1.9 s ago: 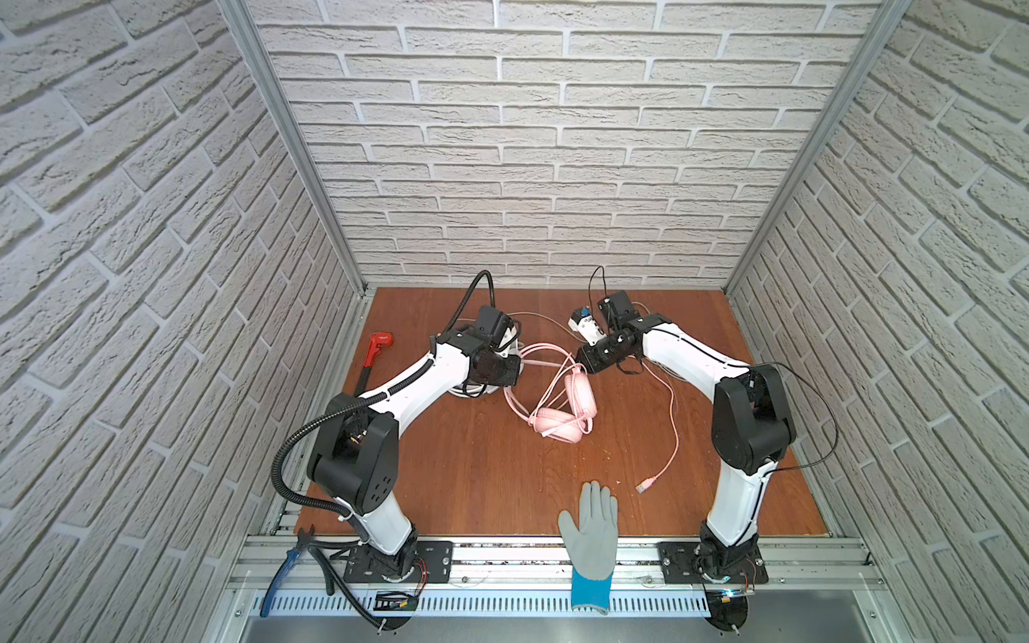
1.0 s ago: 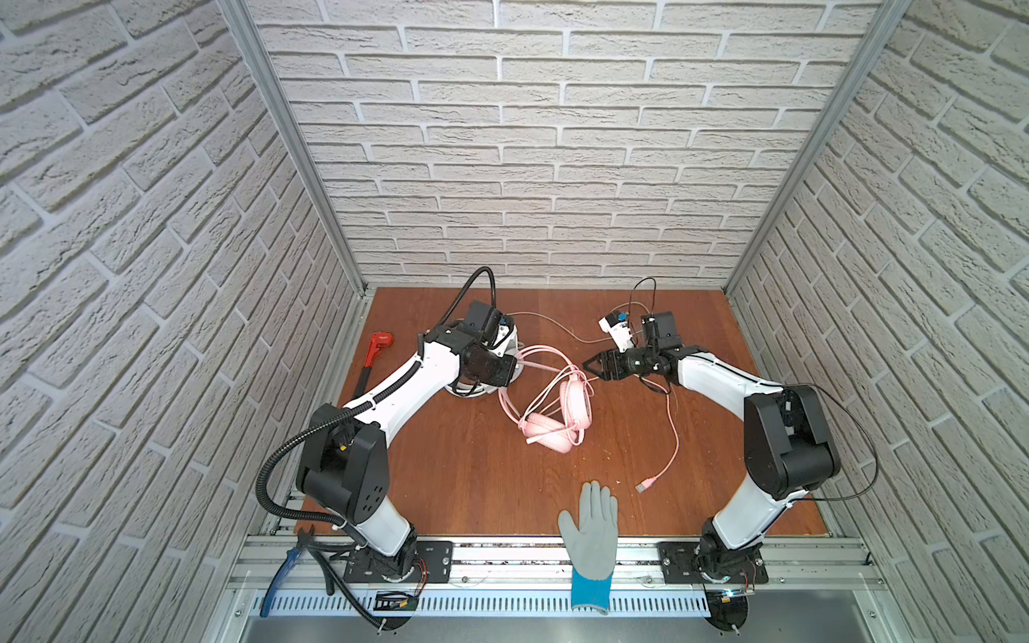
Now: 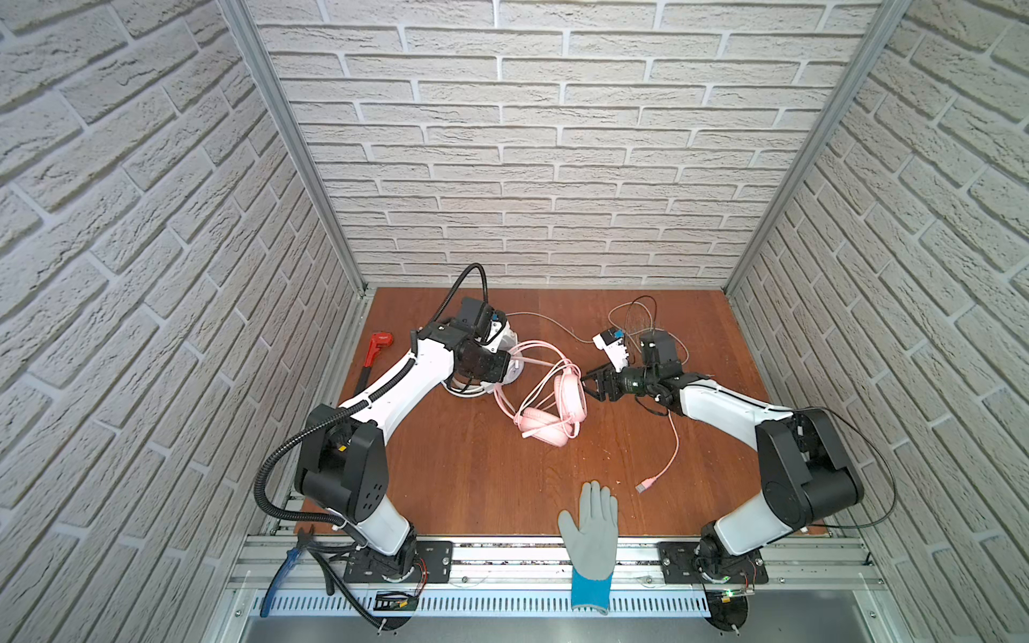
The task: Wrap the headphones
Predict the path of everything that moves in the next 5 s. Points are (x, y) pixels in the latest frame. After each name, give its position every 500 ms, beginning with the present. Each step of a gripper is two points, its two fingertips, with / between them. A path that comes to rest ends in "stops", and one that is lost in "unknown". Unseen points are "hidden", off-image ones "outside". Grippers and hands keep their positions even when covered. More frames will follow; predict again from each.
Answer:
pink headphones: (545, 397) (547, 395) (549, 392) (551, 388) (550, 385) (548, 384) (547, 384) (547, 383) (547, 380) (541, 365) (534, 339)
pink headphone cable: (629, 405) (629, 404) (629, 403) (629, 402) (627, 401) (627, 400) (625, 400) (625, 400) (624, 399) (620, 396) (595, 394)
left gripper: (500, 379)/(508, 370) (501, 378)/(509, 368) (503, 376)/(510, 364) (505, 372)/(511, 360) (502, 370)/(509, 359) (500, 370)/(506, 358) (498, 371)/(505, 360) (498, 371)/(505, 360) (498, 369)/(505, 358) (493, 359)/(499, 347) (484, 342)/(489, 331)
right gripper: (584, 376)/(590, 394) (584, 371)/(589, 388) (584, 365)/(588, 383) (585, 360)/(588, 378) (602, 363)/(607, 377) (633, 373)/(640, 383) (645, 387)/(654, 391) (648, 391)/(656, 394) (648, 393)/(655, 395) (644, 399)/(650, 401) (624, 408)/(629, 412)

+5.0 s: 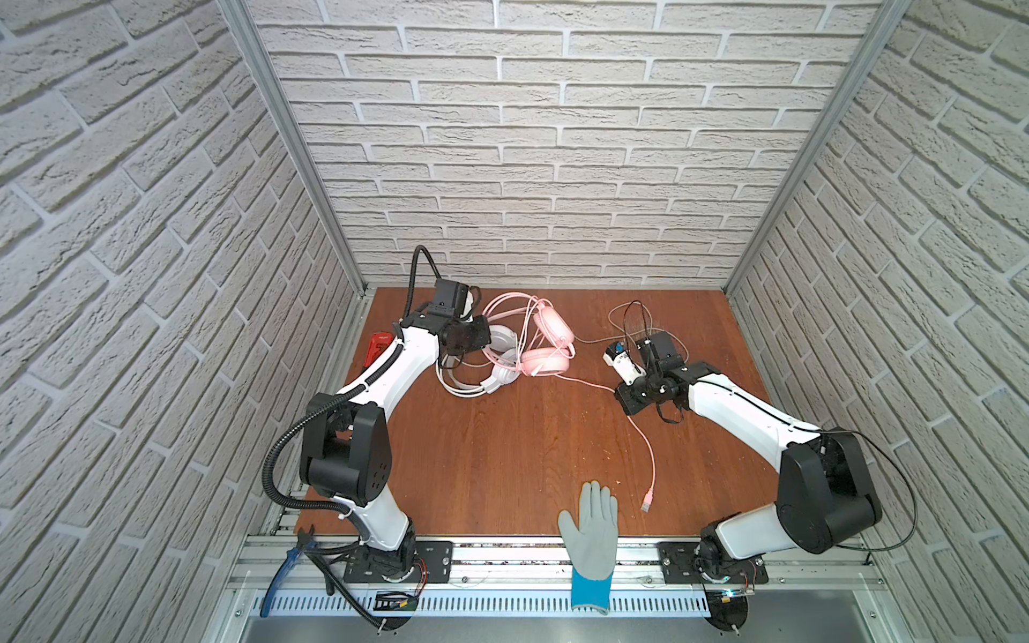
pink headphones: (534, 338) (535, 338) (542, 336) (548, 350) (554, 364) (559, 378) (561, 383) (559, 381) (558, 368) stops
pink headphone cable: (593, 394) (585, 395) (572, 387) (574, 388) (576, 388) (577, 389) (580, 381) (579, 383) (569, 376) stops
left gripper: (484, 341)/(489, 330) (487, 341)/(492, 330) (498, 341)/(503, 330) (505, 349)/(511, 338) (512, 357)/(518, 347) (519, 365)/(526, 355) (521, 368)/(529, 358) (519, 367)/(527, 357) (514, 362)/(523, 354) (511, 361)/(519, 354) (507, 365)/(515, 358)
right gripper: (622, 408)/(627, 413) (593, 402)/(598, 407) (577, 394)/(582, 399) (581, 381)/(586, 386) (586, 368)/(591, 373) (590, 355)/(595, 360) (603, 339)/(606, 344) (598, 346)/(601, 350) (590, 350)/(593, 355) (588, 355)/(591, 360) (583, 342)/(586, 347)

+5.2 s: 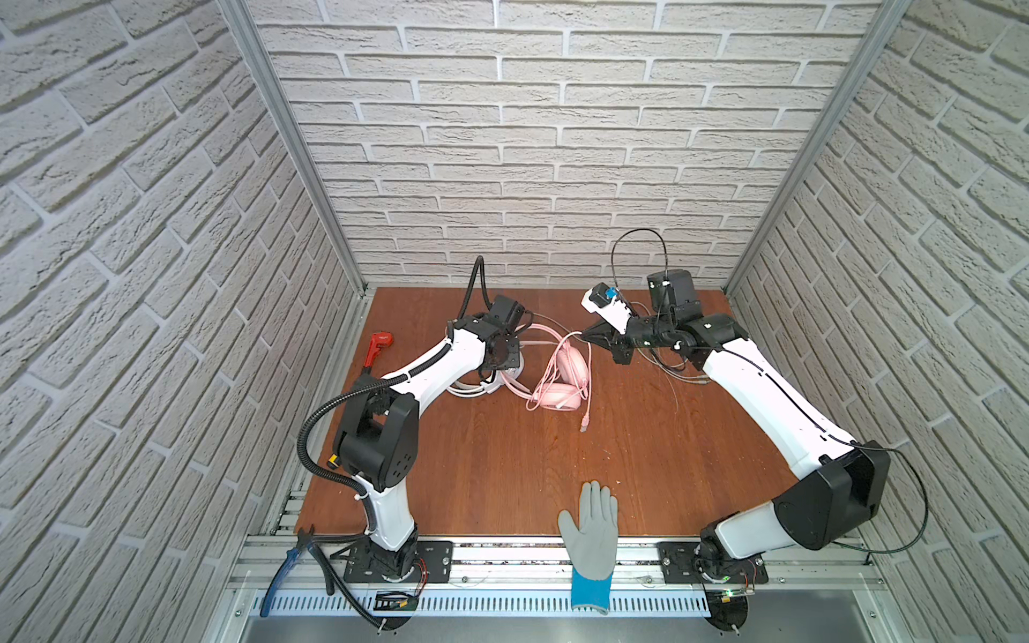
pink headphones: (551, 371) (553, 381) (560, 386) (566, 392) (566, 394) (564, 393) (564, 387) (564, 382) stops
pink headphone cable: (568, 371) (574, 360) (581, 368) (582, 380) (581, 389) (579, 393) (579, 389) (578, 383) stops
left gripper: (505, 368)/(513, 362) (511, 375)/(519, 368) (517, 377)/(525, 369) (522, 380)/(530, 372) (522, 382)/(530, 374) (518, 382)/(526, 374) stops
right gripper: (580, 333)/(584, 338) (592, 315)/(595, 320) (597, 321)/(601, 325) (595, 334)/(598, 339) (592, 349)/(596, 354) (594, 363)/(599, 368) (598, 379)/(603, 384) (602, 393)/(607, 398) (598, 406)/(603, 412) (596, 418)/(601, 425) (595, 421)/(601, 427)

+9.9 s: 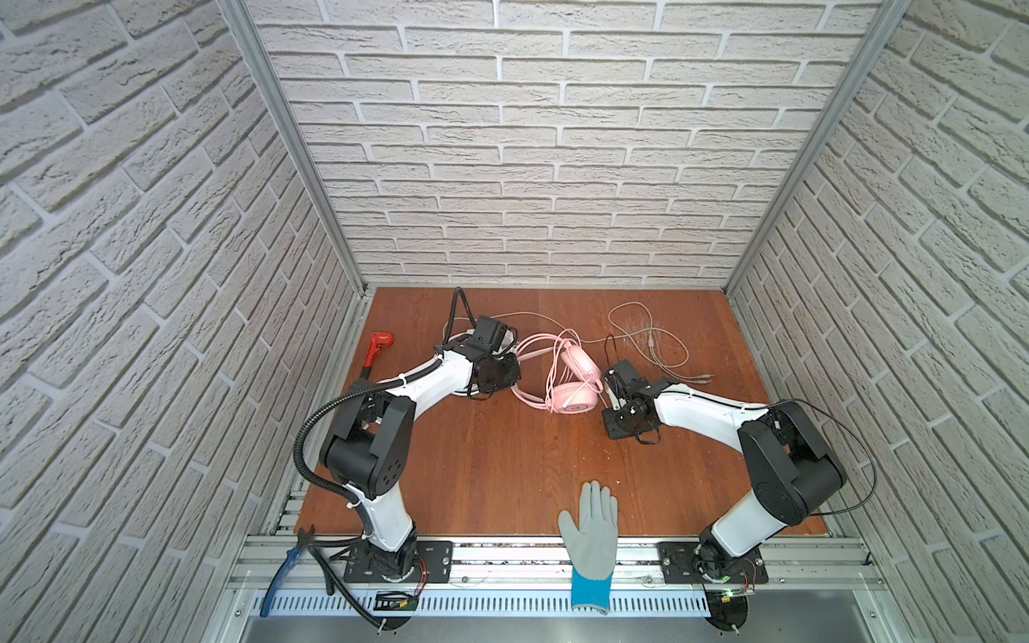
pink headphones: (563, 375) (563, 368) (560, 361) (563, 351) (563, 347) (566, 355) (568, 374) (569, 385) (571, 392) (573, 396) (574, 400)
pink headphone cable: (577, 375) (571, 374) (568, 371) (566, 365) (561, 363) (561, 367) (564, 378) (565, 385) (567, 391) stops
right gripper: (606, 434)/(611, 439) (607, 443)/(612, 448) (606, 444)/(611, 449) (601, 441)/(606, 445) (583, 435)/(588, 440) (571, 429)/(576, 434) (563, 418)/(568, 423) (560, 414)/(565, 419) stops

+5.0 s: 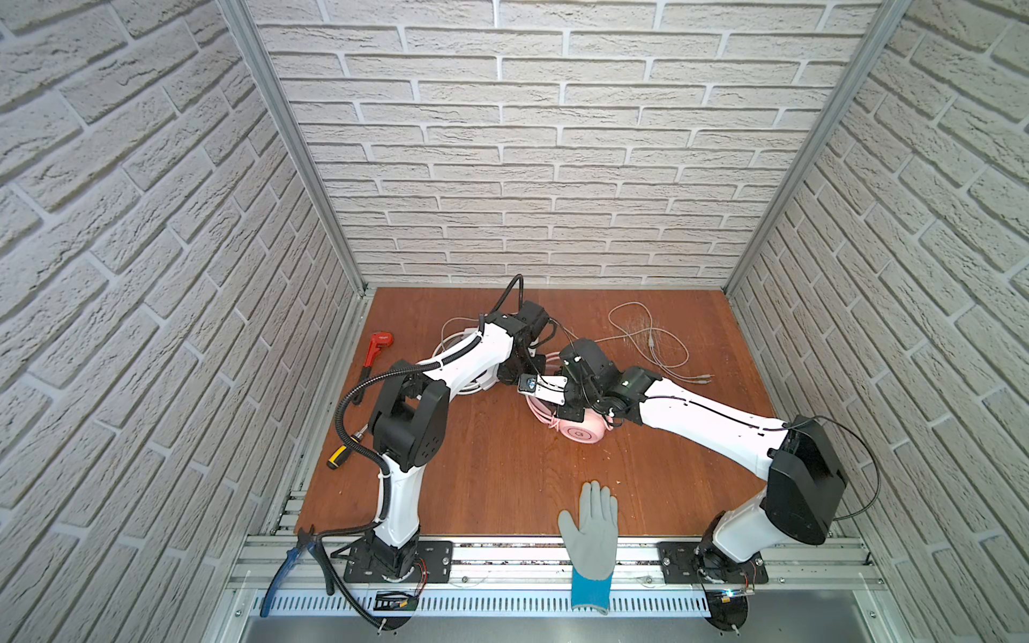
left gripper: (527, 383)/(535, 376) (526, 384)/(534, 378) (524, 384)/(532, 378) (523, 388)/(531, 382) (522, 394)/(532, 389) (519, 400)/(532, 395) (517, 403)/(534, 398) (516, 403)/(539, 397) (518, 383)/(542, 371) (473, 376)/(490, 363) (465, 386)/(484, 375)
right gripper: (555, 410)/(559, 415) (558, 403)/(563, 408) (556, 400)/(563, 405) (559, 398)/(571, 409) (576, 408)/(589, 420) (563, 445)/(577, 455) (557, 465)/(571, 475) (558, 466)/(572, 476) (556, 469)/(571, 477) (534, 461)/(548, 471) (529, 466)/(543, 476)

